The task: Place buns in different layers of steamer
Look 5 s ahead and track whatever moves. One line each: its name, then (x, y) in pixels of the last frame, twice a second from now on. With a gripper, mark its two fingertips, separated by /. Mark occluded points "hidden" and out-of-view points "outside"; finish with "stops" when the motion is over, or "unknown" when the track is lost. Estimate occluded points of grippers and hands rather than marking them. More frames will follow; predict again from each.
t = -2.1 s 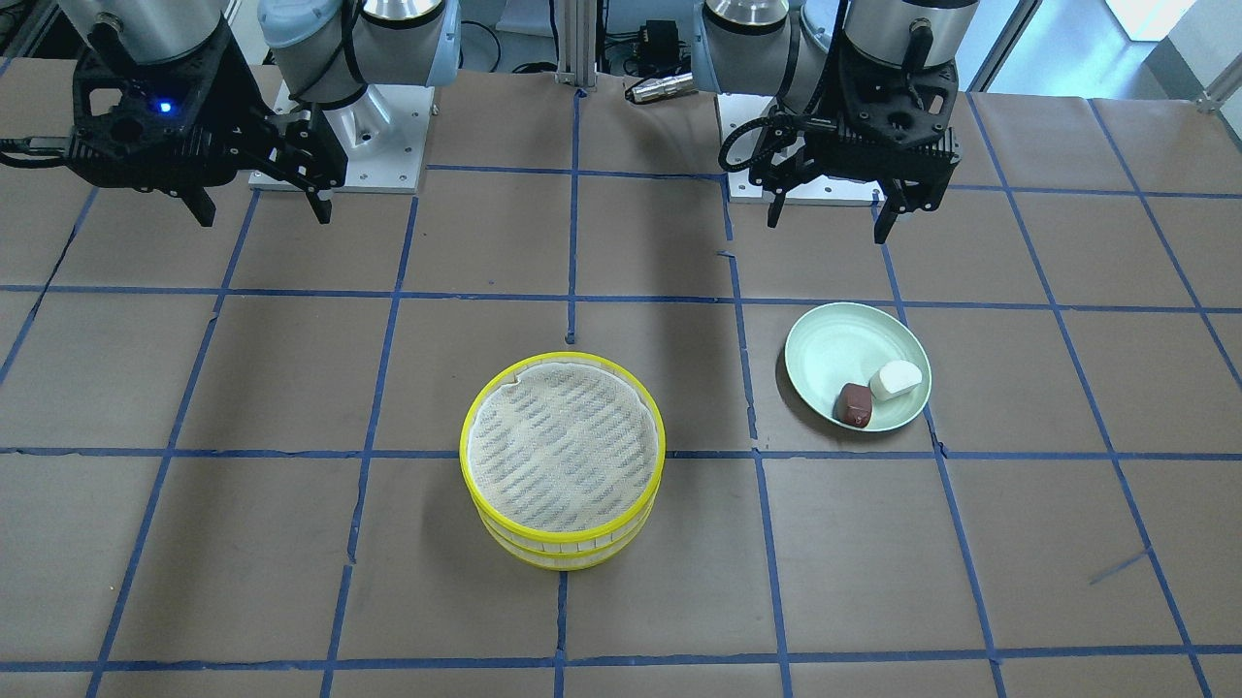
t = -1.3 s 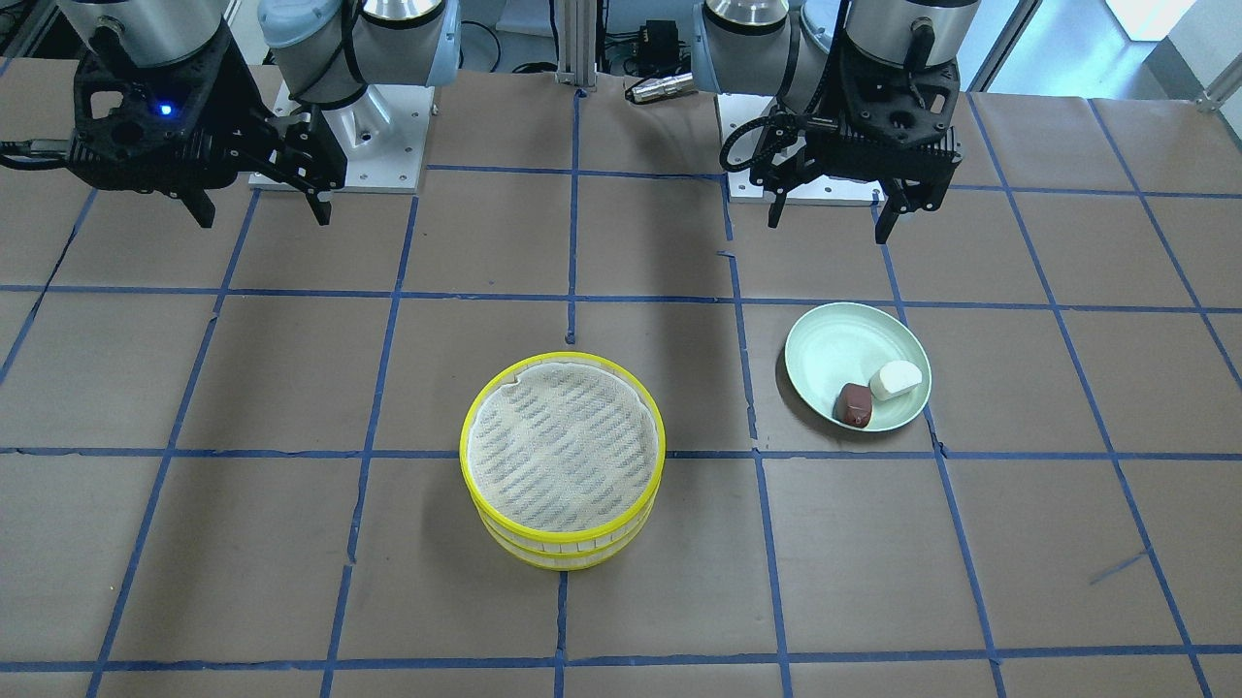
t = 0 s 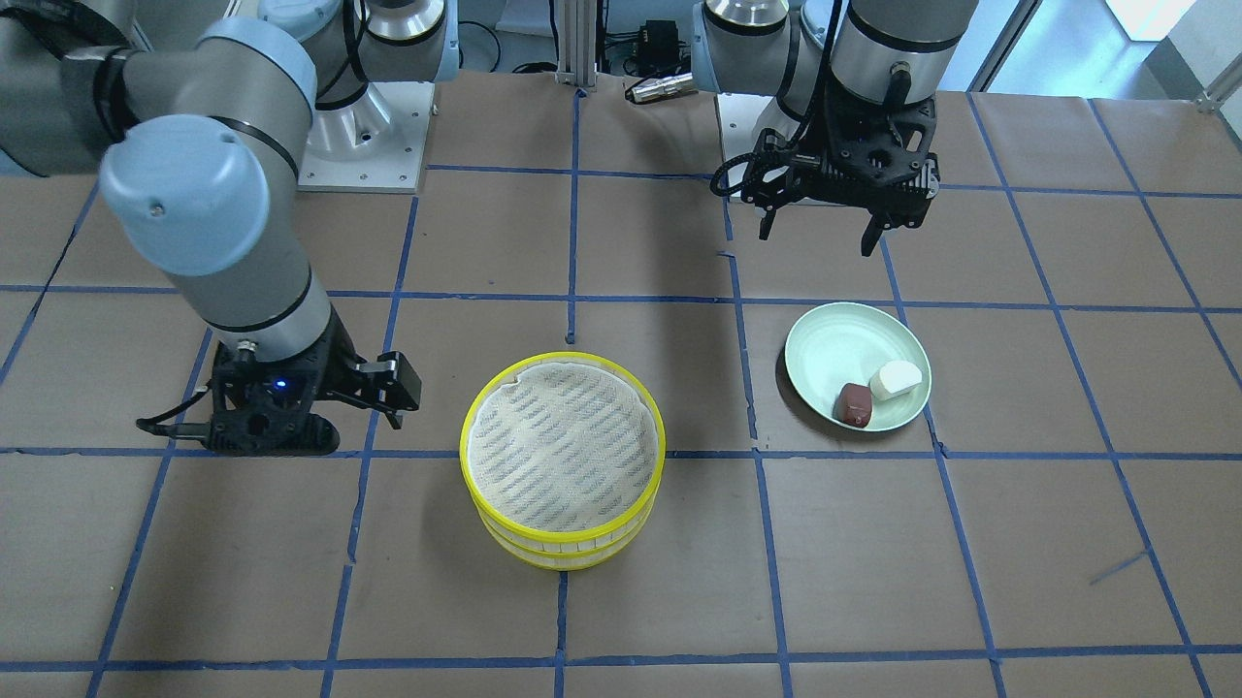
yellow steamer layer with cloth liner: (563, 452) (563, 452) (562, 451) (541, 434) (521, 416) (468, 410) (384, 416) (344, 419) stops
white bun: (895, 380) hidden hidden hidden hidden hidden hidden hidden hidden (849, 409) (739, 425)
robot's left gripper: (857, 250)/(766, 235) (866, 314)/(786, 305) (932, 350)/(856, 342) (951, 376)/(878, 369) (937, 375)/(868, 368) (922, 372)/(878, 367) (914, 363)/(874, 359) (904, 368)/(891, 367) (914, 390)/(911, 390) (866, 381)/(863, 381) (737, 407)/(735, 407)
robot's right gripper: (393, 418)/(300, 418) (464, 435)/(381, 433) (493, 442)/(426, 442) (466, 443)/(454, 442) (452, 407)/(444, 407) (340, 411)/(332, 411) (251, 426)/(243, 427) (234, 425)/(225, 426) stops

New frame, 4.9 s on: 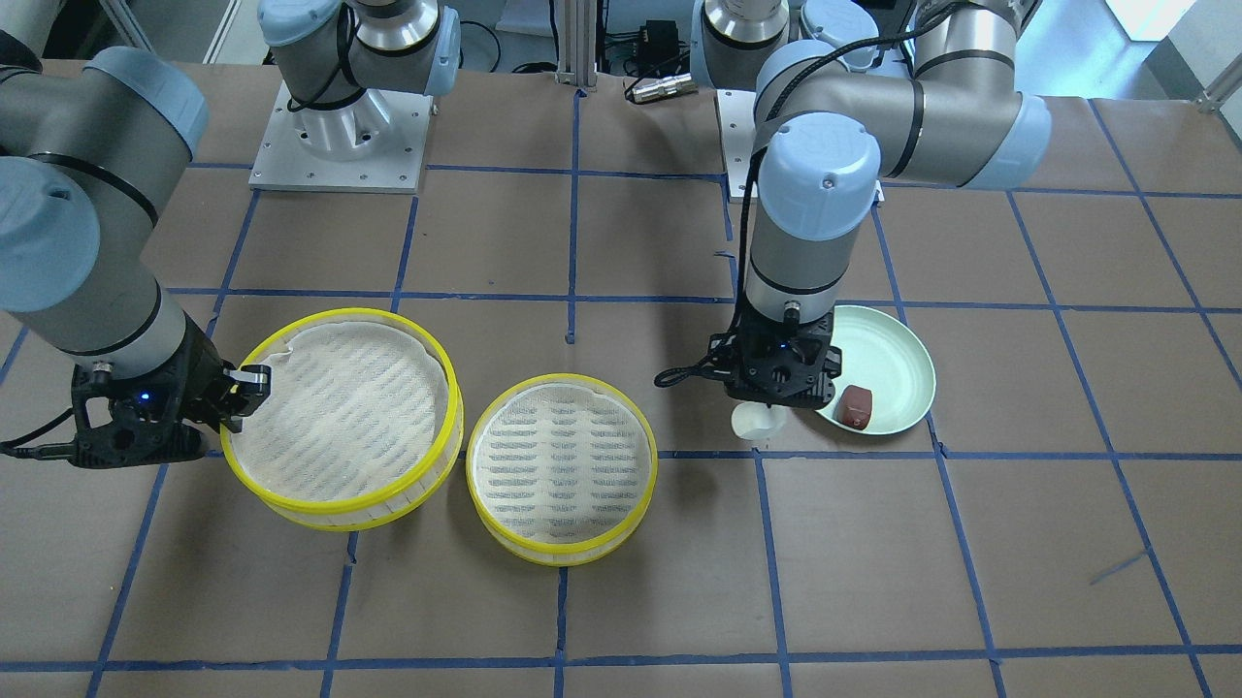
yellow steamer layer with cloth liner: (342, 419) (342, 419) (352, 421) (369, 424) (481, 445) (539, 455) (563, 459) (560, 458) (564, 455) stops
white bun: (755, 419) (661, 456) (593, 469) (542, 466) hidden hidden hidden hidden hidden hidden hidden
brown bun: (854, 405) (854, 405) (854, 405) (854, 405) (854, 405) hidden hidden hidden hidden (845, 426) (795, 418)
robot's left gripper: (761, 399)/(759, 398) (648, 446)/(645, 446) (647, 454)/(609, 444) (719, 454)/(642, 429) (839, 425)/(766, 403) (870, 400)/(801, 384) (877, 404)/(814, 390) (880, 408)/(829, 396) (875, 411)/(868, 410) (851, 412)/(845, 411) (766, 402)/(761, 401)
robot's right gripper: (236, 423)/(227, 424) (237, 423)/(228, 424) (238, 422)/(229, 423) (258, 416)/(249, 416) (373, 418)/(366, 417) (457, 439)/(450, 438) (466, 434)/(460, 433) (458, 433)/(452, 431) (460, 430)/(454, 429) (474, 427)/(467, 426) (475, 428)/(468, 426)

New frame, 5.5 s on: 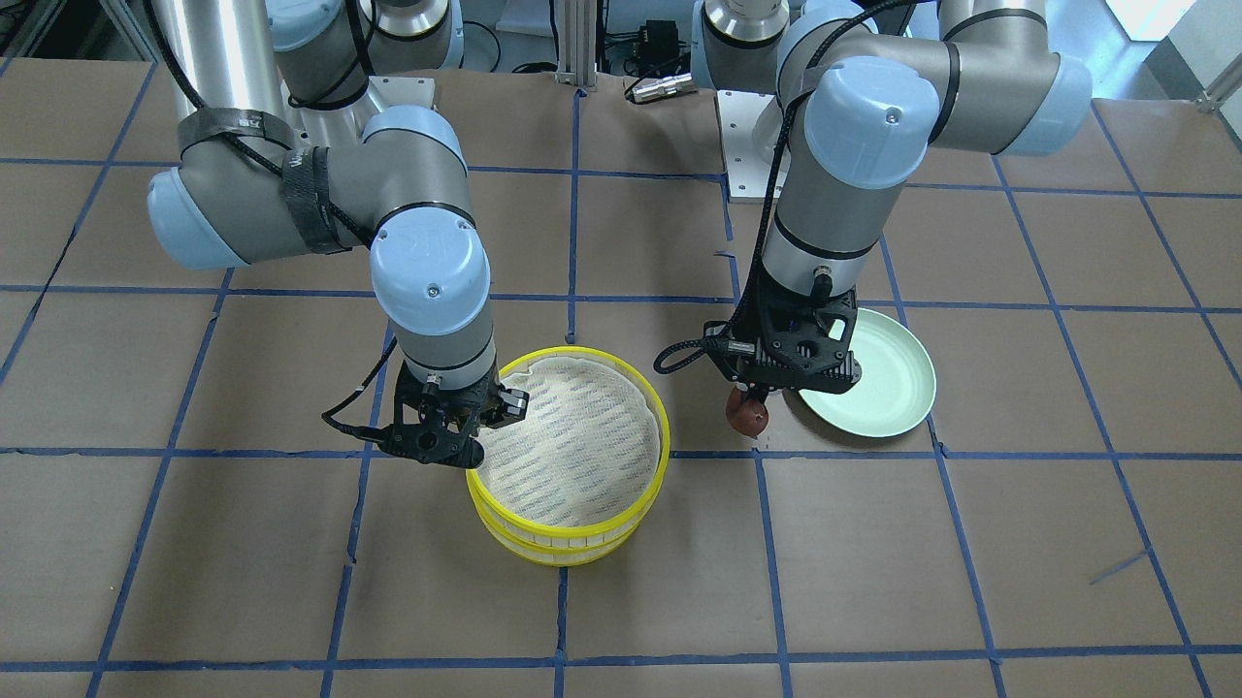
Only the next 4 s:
brown bun: (747, 411) (747, 411) (712, 405) (671, 404) (628, 405) (590, 416) stops
robot's left gripper: (752, 401)/(746, 400) (751, 401)/(745, 400) (713, 395)/(707, 393) (694, 392)/(689, 391) (632, 393)/(627, 393) (623, 394)/(587, 392) (657, 393)/(574, 385) (787, 420)/(701, 407) (828, 431)/(742, 418)
robot's right gripper: (473, 427)/(466, 426) (465, 428)/(458, 427) (467, 425)/(455, 423) (404, 397)/(344, 387) (297, 268)/(219, 264) (281, 222)/(178, 224) (309, 246)/(203, 243) stops

